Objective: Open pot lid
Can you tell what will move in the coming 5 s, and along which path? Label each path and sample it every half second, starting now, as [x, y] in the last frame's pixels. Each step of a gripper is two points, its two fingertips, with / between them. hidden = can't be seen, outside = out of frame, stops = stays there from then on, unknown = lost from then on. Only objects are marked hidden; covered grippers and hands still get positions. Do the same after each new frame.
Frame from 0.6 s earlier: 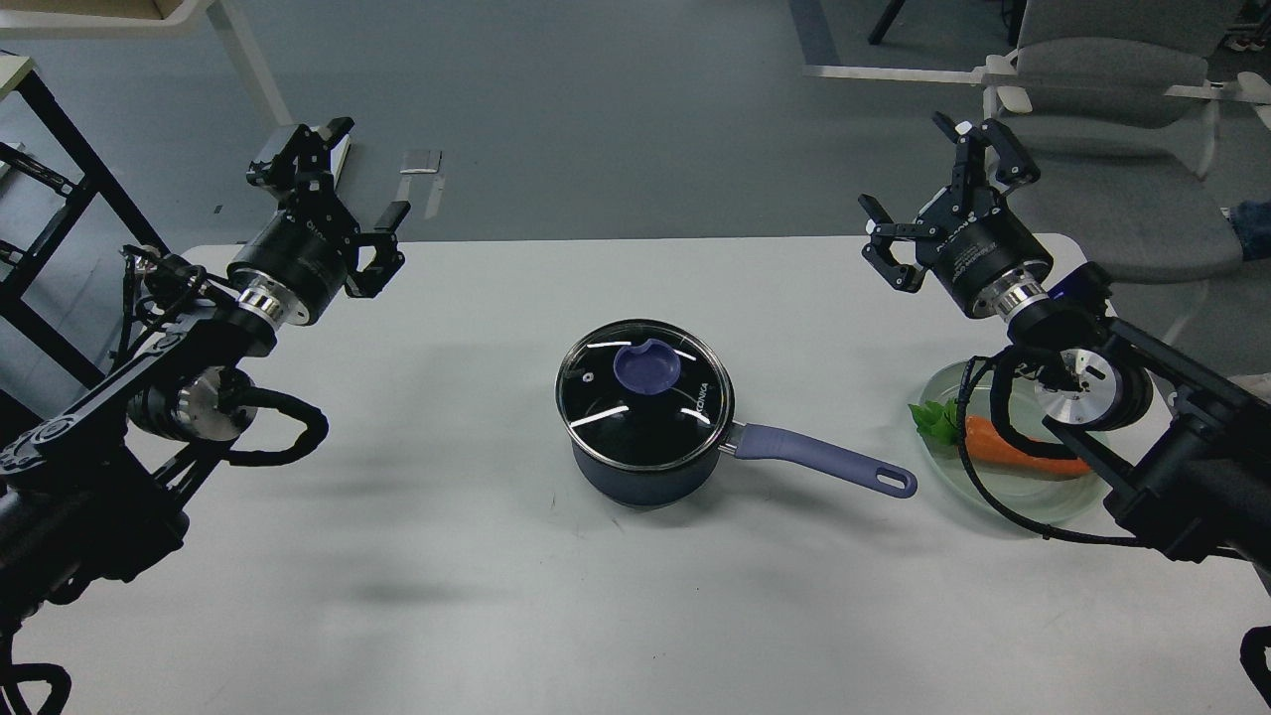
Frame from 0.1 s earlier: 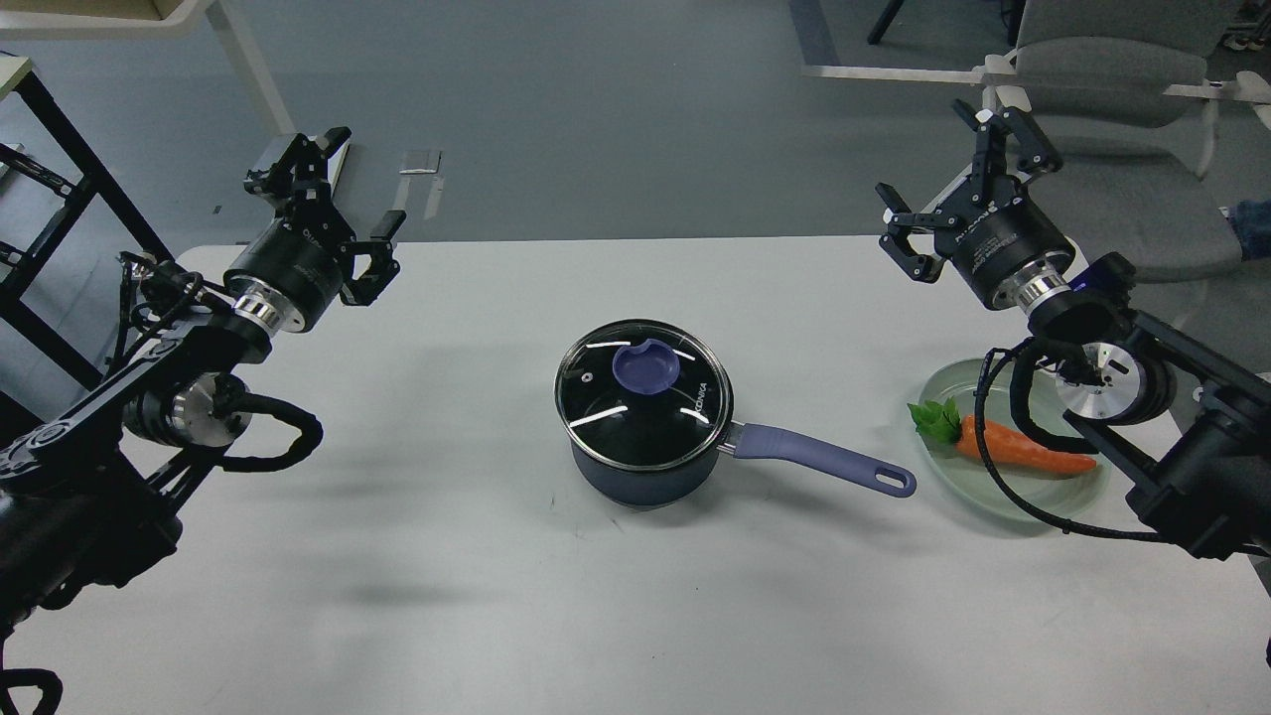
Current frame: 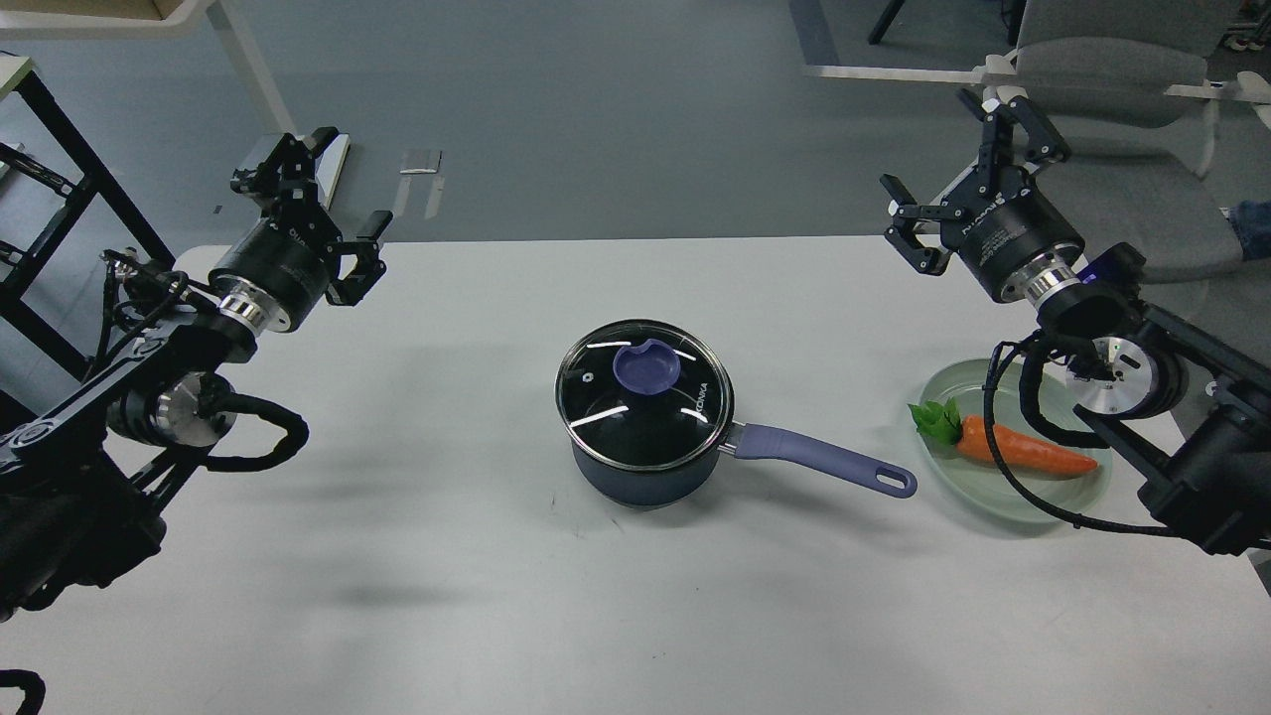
robot's left gripper: [328, 130]/[381, 205] [344, 114]/[394, 193] [347, 95]/[397, 176] [342, 94]/[392, 174] [345, 93]/[395, 174] [348, 90]/[399, 171] [356, 88]/[403, 170] [477, 86]/[474, 152] [689, 340]/[645, 285] [683, 392]/[653, 312] [664, 407]/[631, 335]
robot's right gripper: [968, 92]/[895, 170] outside/[888, 84] [765, 294]/[810, 245] [820, 465]/[843, 387] [848, 504]/[864, 444] [841, 497]/[852, 453] [834, 485]/[842, 459] stops

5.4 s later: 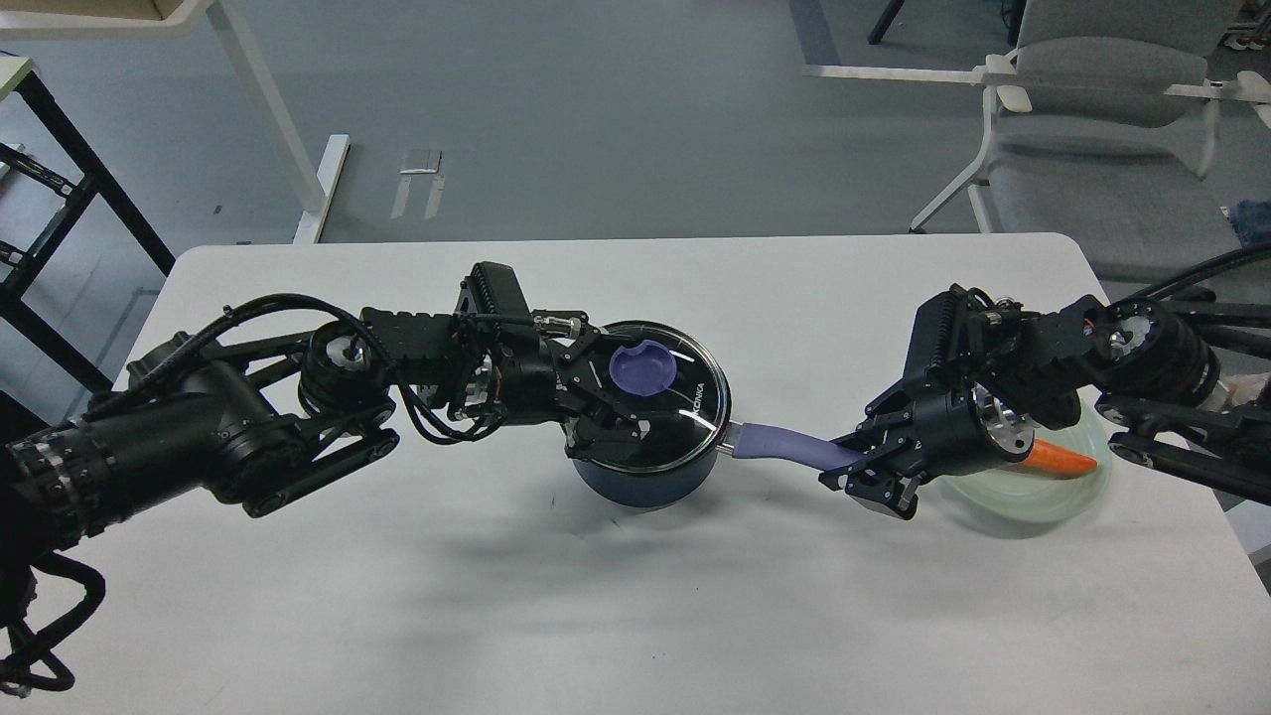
glass pot lid with blue knob: [641, 397] [647, 403] [649, 377] [516, 315] [371, 399] [340, 432] [321, 455] stops
robot's left gripper: [664, 414]/[632, 345] [668, 392]/[654, 363] [676, 367]/[664, 339] [521, 296]/[506, 270] [374, 389]/[356, 365] [322, 435]/[300, 407] [327, 454]/[287, 409] [332, 413]/[277, 369] [268, 157]/[267, 226] [286, 57]/[332, 147] [311, 50]/[359, 139]
robot's right gripper: [833, 481]/[839, 457] [834, 480]/[841, 457] [834, 479]/[841, 456] [835, 480]/[842, 456] [835, 479]/[842, 456] [836, 479]/[843, 455] [835, 479]/[842, 455] [834, 481]/[843, 453] [838, 500]/[860, 426] [804, 282]/[849, 259] outside/[866, 53]

